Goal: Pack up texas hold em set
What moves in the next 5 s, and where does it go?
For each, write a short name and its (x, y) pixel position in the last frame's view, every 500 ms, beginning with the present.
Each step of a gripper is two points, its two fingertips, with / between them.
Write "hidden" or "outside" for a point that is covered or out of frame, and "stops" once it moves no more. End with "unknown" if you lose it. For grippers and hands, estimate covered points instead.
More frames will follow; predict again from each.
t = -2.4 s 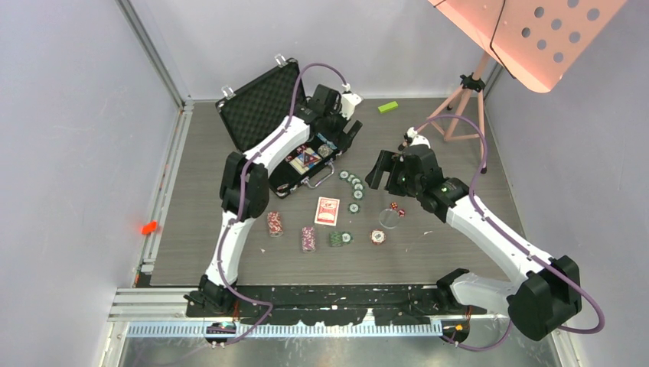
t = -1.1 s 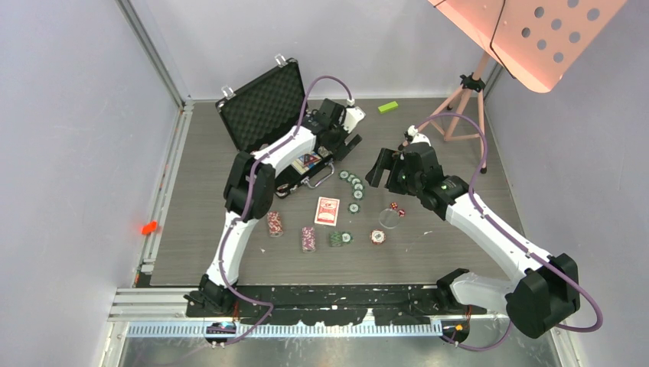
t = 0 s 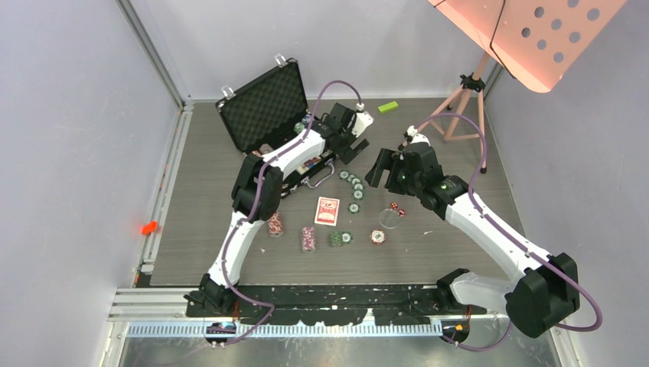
robot's left gripper: (333, 138)/(350, 157) (331, 139)/(348, 155) (330, 142)/(346, 158) (333, 144)/(348, 158) (337, 148)/(351, 160) (335, 147)/(352, 162) (328, 139)/(347, 156) (328, 138)/(348, 155) (320, 129)/(344, 142) (309, 146)/(335, 145) (312, 139)/(332, 141)
robot's right gripper: (367, 177)/(392, 183) (368, 177)/(392, 183) (368, 177)/(393, 183) (368, 177)/(393, 183) (369, 176)/(393, 182) (369, 176)/(393, 182) (369, 175)/(394, 181) (370, 175)/(394, 181) (374, 174)/(399, 180) (387, 170)/(413, 178) (398, 171)/(425, 181)

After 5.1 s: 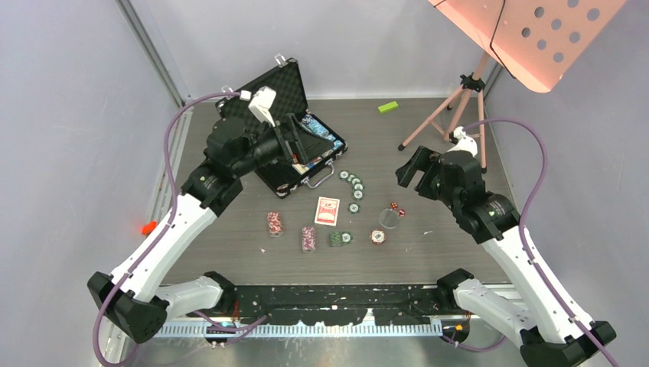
robot's left gripper: (314, 141)/(333, 142) (320, 150)/(336, 146) (309, 166)/(331, 166) (289, 173)/(316, 173) (282, 180)/(308, 178) (301, 188)/(328, 193) (296, 191)/(324, 196) (318, 200)/(346, 206) (317, 205)/(344, 212) (317, 208)/(340, 214) (318, 209)/(337, 214)
robot's right gripper: (399, 171)/(426, 181) (406, 172)/(434, 182) (404, 180)/(433, 191) (400, 197)/(419, 204) (396, 193)/(411, 200) (396, 196)/(415, 207) (395, 194)/(419, 206) stops

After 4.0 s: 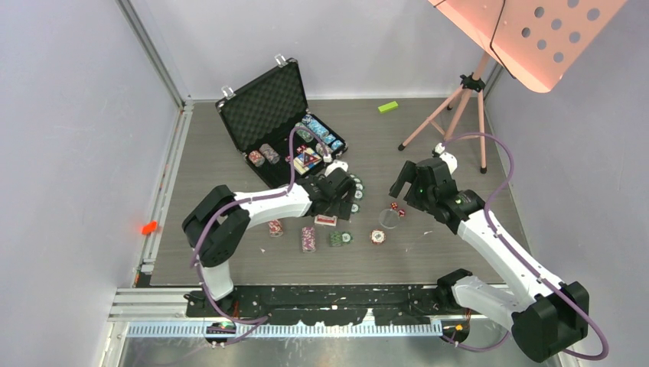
red card deck: (327, 211) (327, 211) (327, 211) (327, 209) (320, 189) (306, 167) (293, 146) (288, 143) stops
robot's left gripper: (317, 205)/(344, 212) (317, 208)/(340, 214) (318, 209)/(337, 214) (318, 205)/(338, 211) (308, 180)/(327, 189) (282, 131)/(300, 138) (283, 131)/(298, 142) (283, 130)/(296, 143) (280, 136)/(292, 149) (277, 132)/(294, 148) (283, 138)/(292, 145)

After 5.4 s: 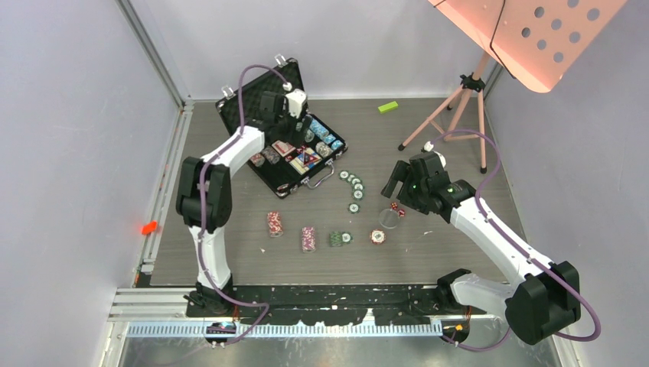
robot's left gripper: (283, 128)/(305, 140) (294, 152)/(319, 155) (299, 173)/(326, 176) (284, 176)/(311, 176) (301, 185)/(328, 192) (293, 188)/(320, 197) (277, 187)/(306, 194) (301, 199)/(326, 215) (308, 201)/(331, 218) (306, 196)/(330, 213) (298, 189)/(325, 203)
robot's right gripper: (384, 192)/(408, 203) (389, 194)/(414, 204) (397, 203)/(425, 215) (402, 203)/(431, 216) (397, 204)/(425, 216) (383, 207)/(410, 218) (376, 208)/(401, 220) (375, 209)/(400, 221) (373, 208)/(398, 220) (377, 209)/(404, 221) (380, 209)/(406, 221)

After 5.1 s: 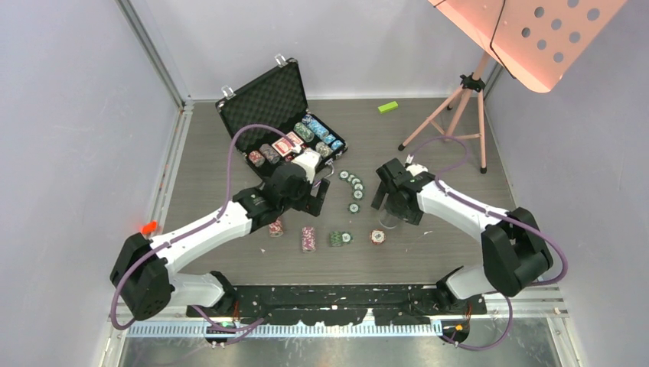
robot's left gripper: (295, 188)/(322, 200) (278, 183)/(307, 187) (295, 193)/(320, 200) (303, 193)/(327, 200) (301, 193)/(324, 201) (301, 192)/(324, 200) (329, 198)/(352, 210) (370, 197)/(386, 213) (388, 195)/(397, 209) (392, 201)/(398, 211) (394, 202)/(396, 205)
robot's right gripper: (380, 208)/(406, 220) (381, 203)/(408, 214) (392, 201)/(414, 210) (398, 207)/(406, 210) (400, 211)/(407, 215) (398, 211)/(406, 214) (404, 201)/(417, 208) (438, 188)/(453, 197) (444, 189)/(458, 199) stops

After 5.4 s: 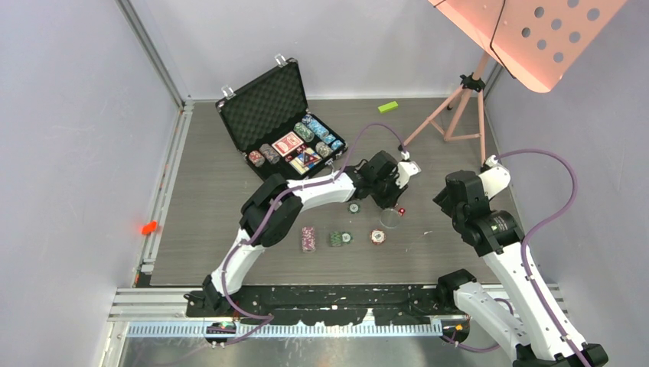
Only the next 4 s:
robot's left gripper: (393, 201)/(395, 204) (376, 175)/(381, 179) (387, 184)/(409, 196) (385, 187)/(405, 196) (389, 194)/(398, 198) (394, 196)/(398, 198) (382, 184)/(386, 186) (330, 140)/(334, 141) (295, 147)/(299, 147)

